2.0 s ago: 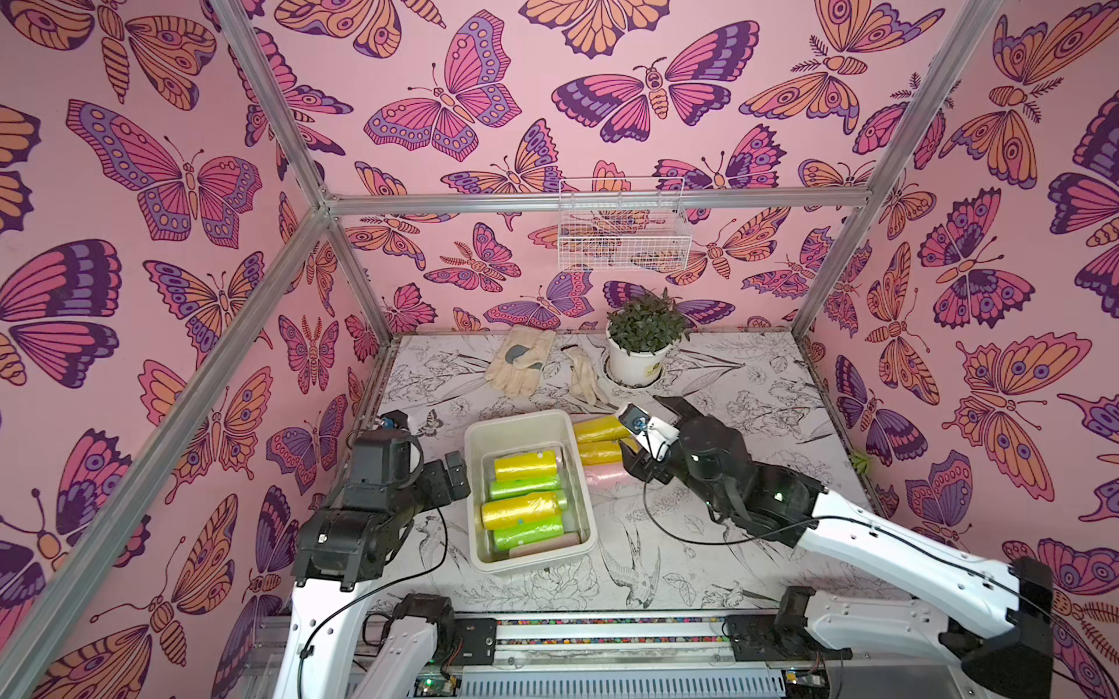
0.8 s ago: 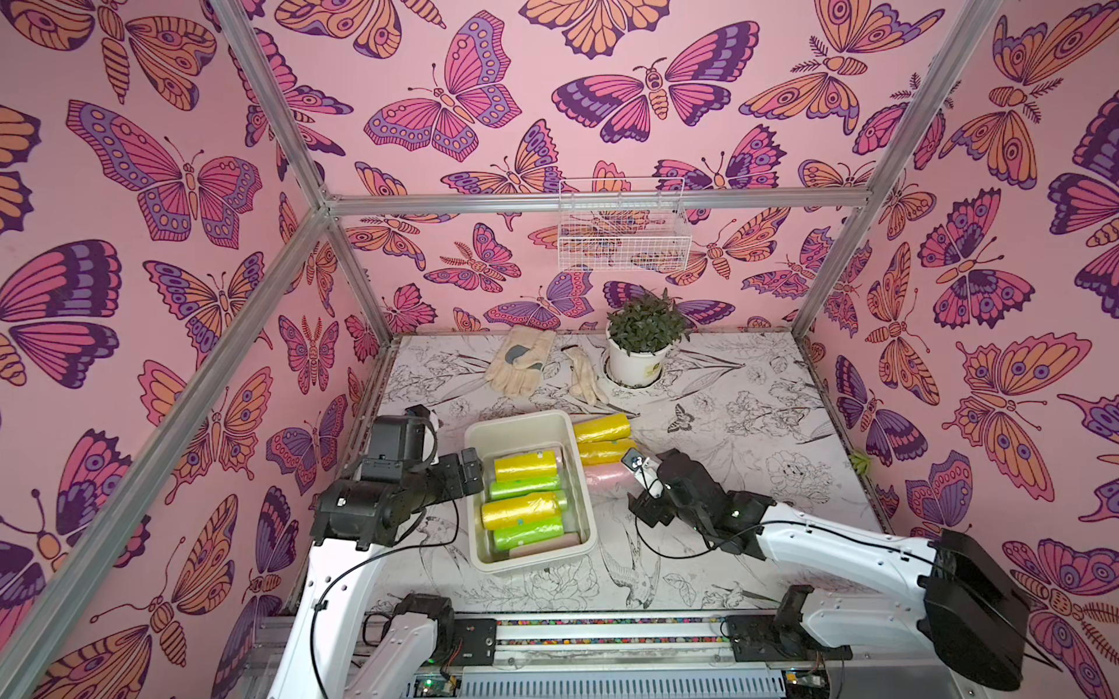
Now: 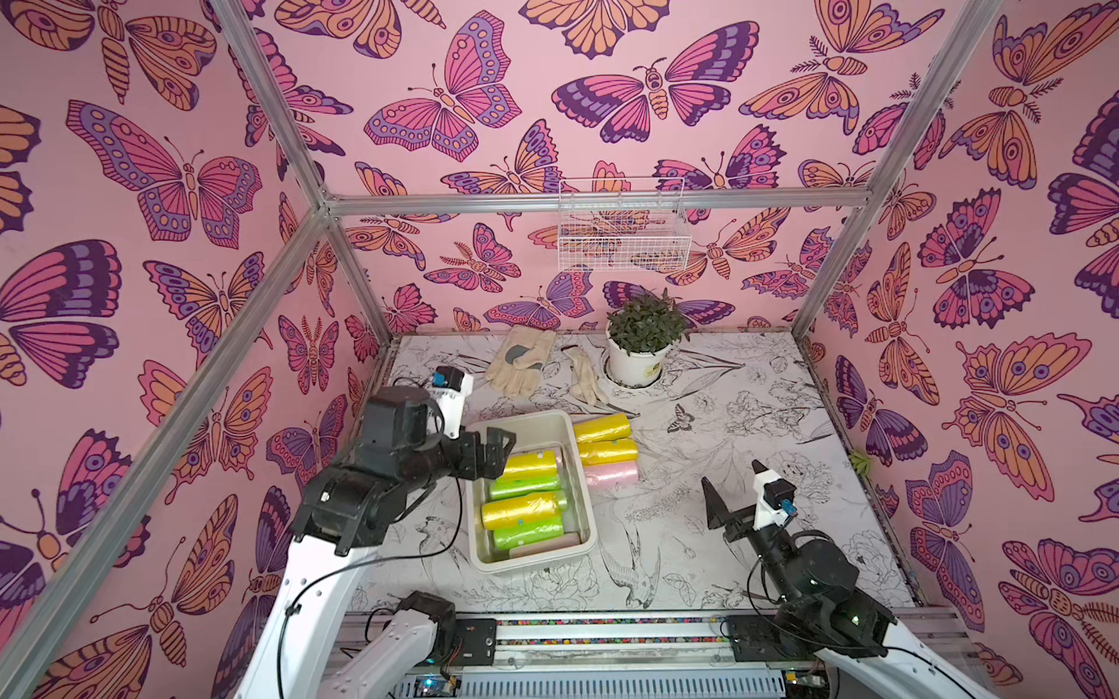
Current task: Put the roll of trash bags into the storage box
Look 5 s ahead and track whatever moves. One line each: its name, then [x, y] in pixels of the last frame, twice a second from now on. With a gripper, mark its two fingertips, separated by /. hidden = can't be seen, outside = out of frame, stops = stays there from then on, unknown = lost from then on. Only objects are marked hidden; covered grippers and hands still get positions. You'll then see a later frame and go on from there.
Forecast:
pink trash bag roll: [610, 474] [610, 474] [610, 474] [610, 474] [610, 474] [610, 474] [610, 474] [617, 467] [591, 454] [532, 481] [528, 481]
robot's left gripper: [467, 431]/[516, 438] [600, 414]/[633, 460] [626, 454]/[641, 496] [612, 454]/[625, 494] [592, 458]/[606, 494] [587, 472]/[600, 503] [592, 483]/[596, 492] [601, 467]/[606, 480] [568, 451]/[573, 467] [519, 478]/[522, 494] [516, 476]/[520, 490]

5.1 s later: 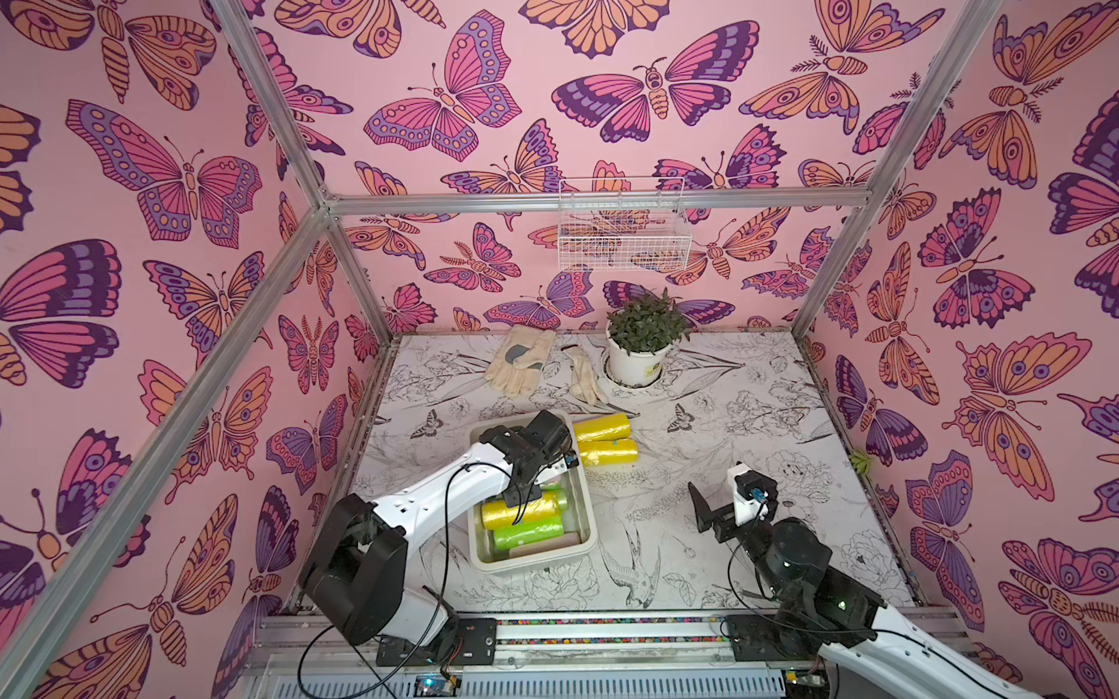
robot's left gripper: [514, 473]/[517, 487] [509, 458]/[516, 489] [514, 434]/[530, 480] [443, 414]/[497, 433] [428, 455]/[474, 439] [424, 453]/[471, 438] stops
robot's right gripper: [689, 484]/[735, 465] [689, 484]/[735, 465] [688, 485]/[734, 465] [686, 486]/[732, 466] [686, 486]/[731, 466] [668, 462]/[713, 437] [633, 484]/[646, 435] [620, 491]/[624, 450] [619, 469]/[626, 433] [615, 464]/[622, 435] [621, 473]/[628, 446]

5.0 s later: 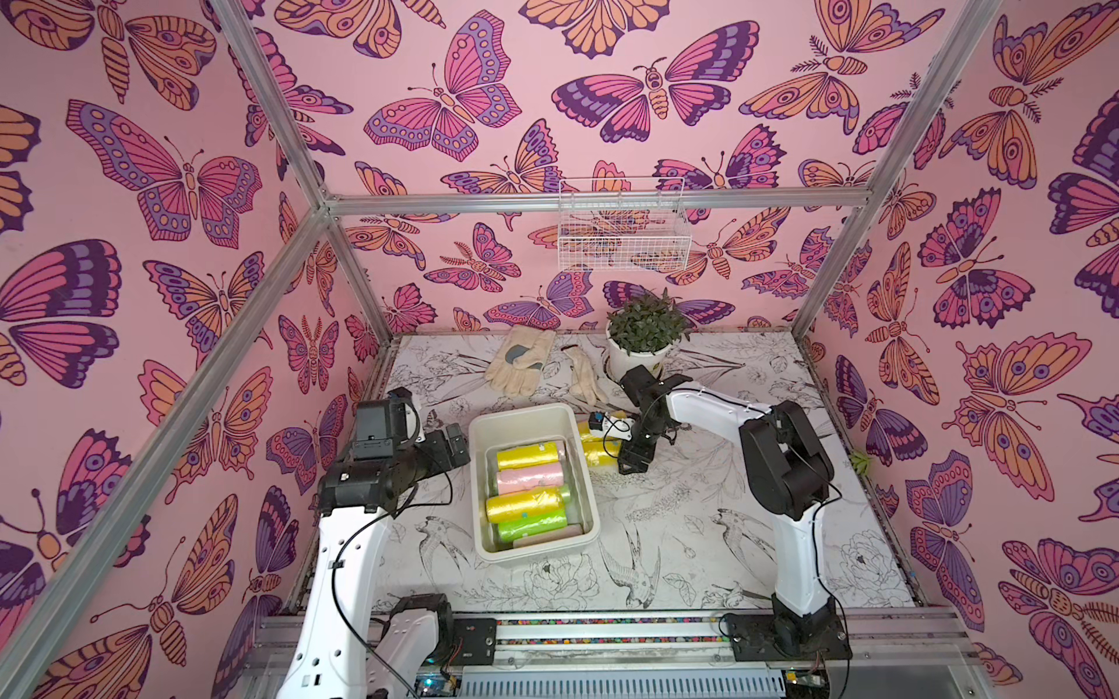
yellow trash bag roll: [607, 451] [607, 451] [613, 445] [618, 431] [585, 444] [538, 492] [528, 522] [534, 526] stops
robot's right gripper: [621, 473]/[628, 446] [622, 469]/[626, 452] [633, 474]/[638, 460] [650, 447]/[659, 432] [611, 456]/[617, 435] [570, 503]/[571, 482] [558, 522]/[559, 498] [553, 525]/[555, 492] [555, 514]/[560, 475] [607, 464]/[633, 415] [660, 419]/[703, 395]

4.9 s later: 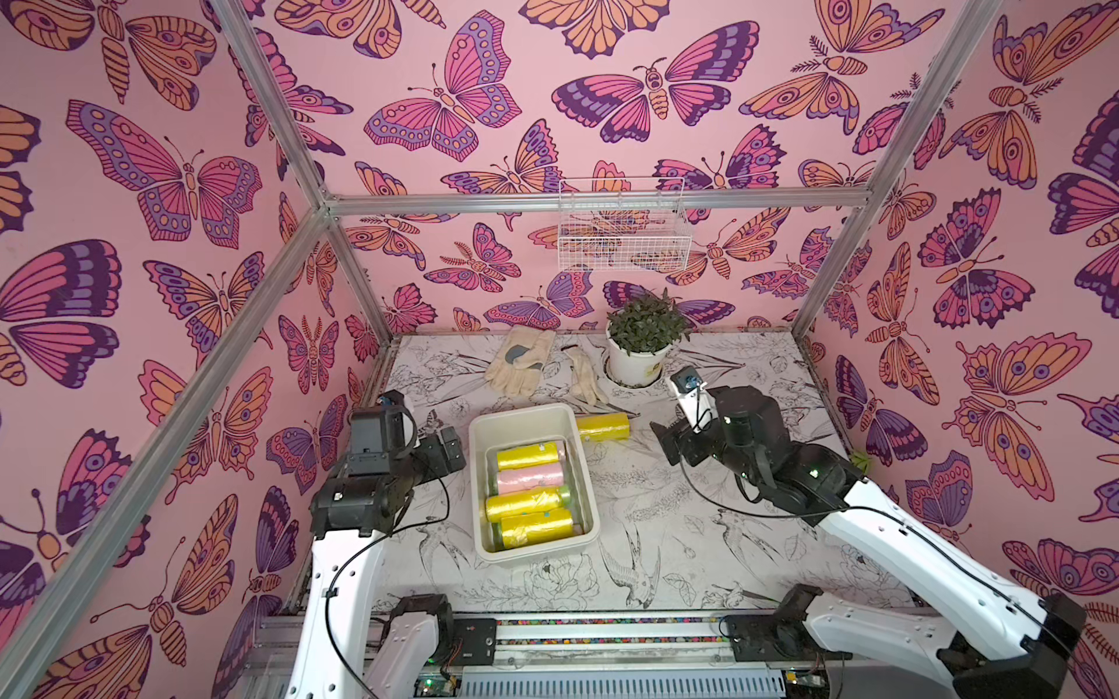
yellow trash bag roll: [601, 428] [601, 428] [601, 428] [601, 428] [601, 428] [601, 428] [602, 425] [605, 416] [611, 385] [594, 379] [544, 454]
robot's right gripper: [652, 425]/[695, 395] [652, 420]/[692, 405] [612, 414]/[640, 395] [604, 430]/[619, 405] [605, 440]/[616, 414] [607, 439]/[614, 422] [609, 439]/[614, 426] [617, 426]/[623, 414] [629, 399]/[637, 388] [608, 398]/[617, 384] [567, 466]/[572, 448]

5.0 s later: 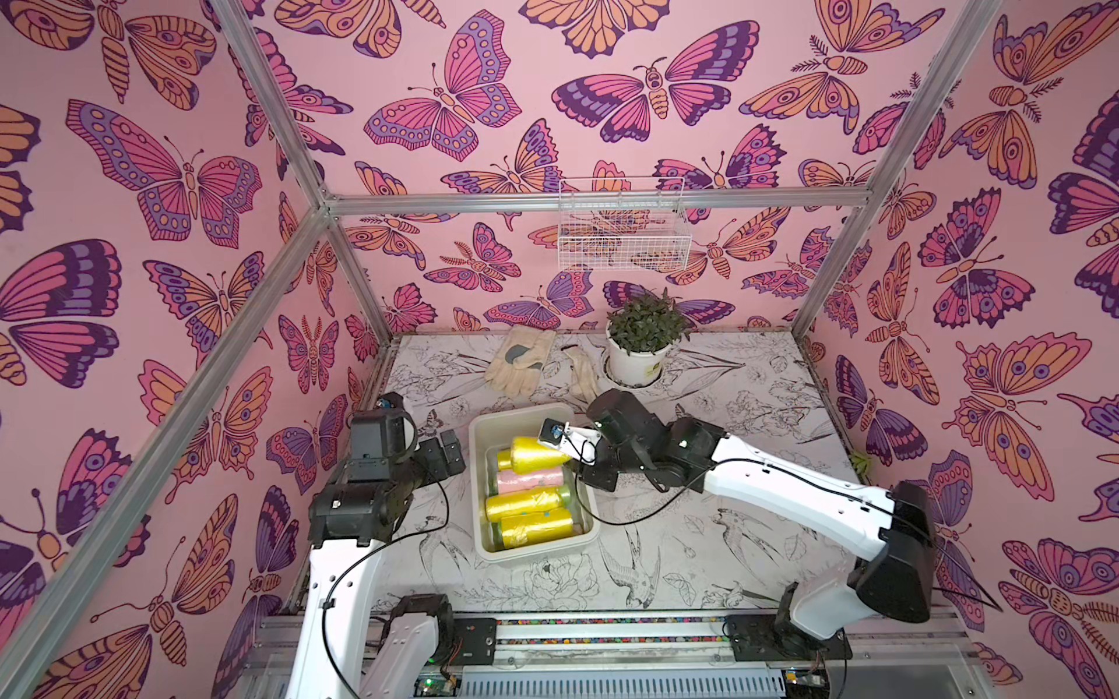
yellow trash bag roll: [544, 454] [542, 484] [532, 479] stops
robot's left gripper: [407, 460]/[458, 443] [414, 458]/[464, 444] [418, 454]/[469, 447] [416, 455]/[468, 447] [414, 456]/[466, 447] [413, 456]/[466, 447] [408, 459]/[461, 448] [380, 491]/[430, 463] [392, 489]/[439, 469] [408, 460]/[453, 448] [430, 433]/[473, 428]
robot's right gripper: [567, 466]/[572, 448] [564, 495]/[568, 478] [550, 499]/[557, 473] [543, 507]/[555, 466] [524, 486]/[537, 458] [521, 484]/[534, 466] [542, 458]/[576, 418] [675, 429]/[724, 412] [741, 470]/[793, 469] [738, 446]/[785, 447] [732, 420]/[775, 422]

